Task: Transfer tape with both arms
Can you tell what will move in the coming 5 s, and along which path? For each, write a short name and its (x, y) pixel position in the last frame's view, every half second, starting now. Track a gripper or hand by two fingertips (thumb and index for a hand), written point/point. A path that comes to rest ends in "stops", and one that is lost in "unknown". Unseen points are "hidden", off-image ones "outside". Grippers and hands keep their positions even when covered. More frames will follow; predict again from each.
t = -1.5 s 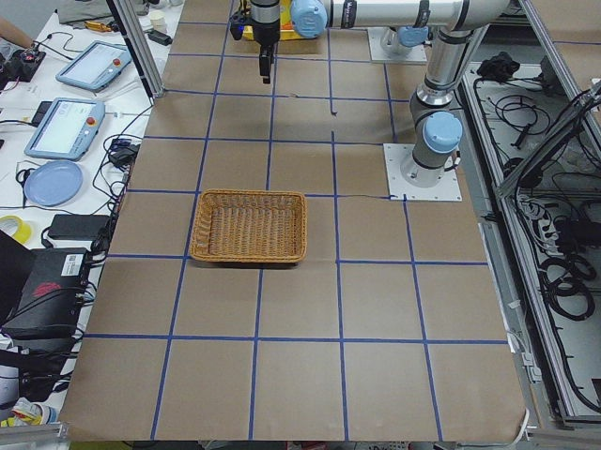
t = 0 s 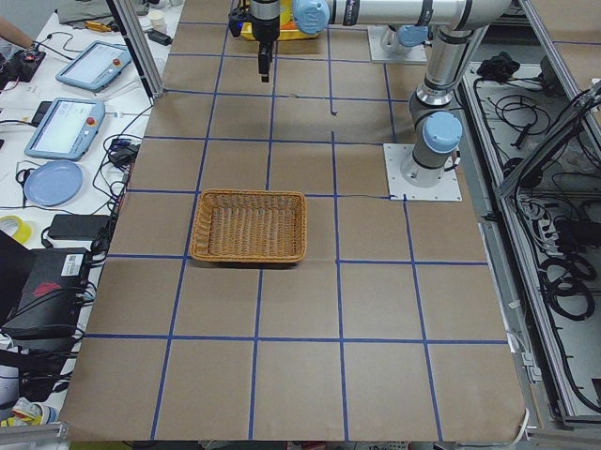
robot's right gripper: outside outside outside outside outside (270, 7)/outside (275, 21)/(277, 10) (275, 22)/(277, 17) (268, 8)/(269, 6) (260, 16)/(262, 13) (268, 62)/(271, 59)

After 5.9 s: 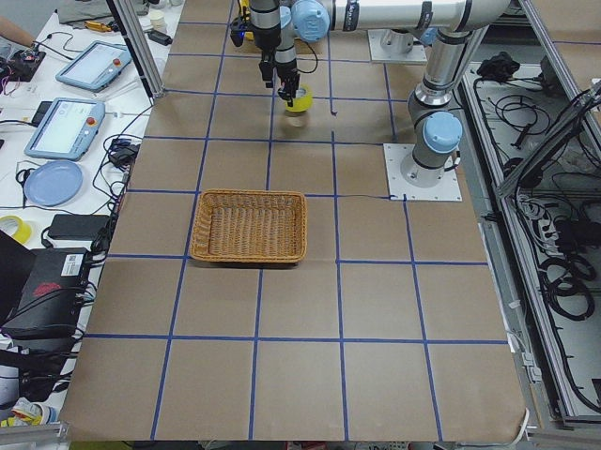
yellow tape roll: (298, 98) (291, 106) (290, 107) (290, 107) (290, 107) (290, 108) (290, 110) (287, 109) (282, 118) (273, 150) (265, 181)
human hand: outside (34, 6)/(40, 4) (42, 7)/(49, 4) (52, 9)/(59, 5) outside outside outside outside outside outside (27, 47)/(25, 53)
robot's left gripper: (270, 88)/(272, 68) (270, 88)/(272, 69) (276, 88)/(278, 67) (284, 88)/(286, 69) (287, 108)/(289, 90) (286, 114)/(288, 96) (284, 121)/(286, 103) (286, 122)/(287, 109) (281, 119)/(281, 115) (265, 142)/(265, 137) (260, 194)/(262, 188)
robot's right gripper: (293, 107)/(295, 104) (287, 103)/(296, 92) (273, 53)/(280, 40) (273, 15)/(277, 2) outside stops

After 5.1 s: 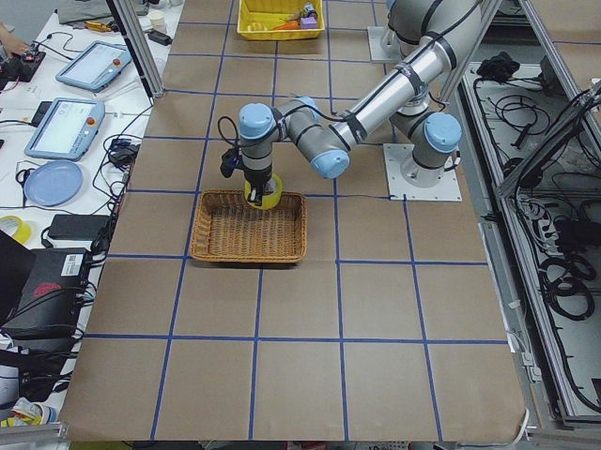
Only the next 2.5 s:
yellow tape roll: (263, 190) (254, 222) (253, 228) stops
human hand: (27, 47)/(25, 53) (31, 44)/(20, 53) (30, 43)/(15, 50) (39, 31)/(31, 37) (57, 17)/(65, 19) (61, 22)/(74, 13)
robot's left gripper: (259, 206)/(260, 201) (252, 237)/(254, 228) (242, 232)/(248, 210) (238, 163)/(240, 143) (264, 100)/(265, 81) (282, 78)/(282, 59)

